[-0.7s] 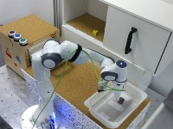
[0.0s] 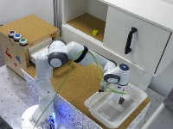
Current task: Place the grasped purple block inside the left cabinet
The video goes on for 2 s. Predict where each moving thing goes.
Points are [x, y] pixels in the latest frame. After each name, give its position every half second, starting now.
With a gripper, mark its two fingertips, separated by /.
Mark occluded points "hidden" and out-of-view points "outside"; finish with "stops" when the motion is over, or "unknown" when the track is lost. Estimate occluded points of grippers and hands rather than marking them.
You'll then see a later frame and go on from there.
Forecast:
gripper: [120, 100]/[124, 92] [120, 102]/[124, 95] [121, 101]/[124, 96] [125, 92]/[125, 89] [115, 74]/[114, 71]

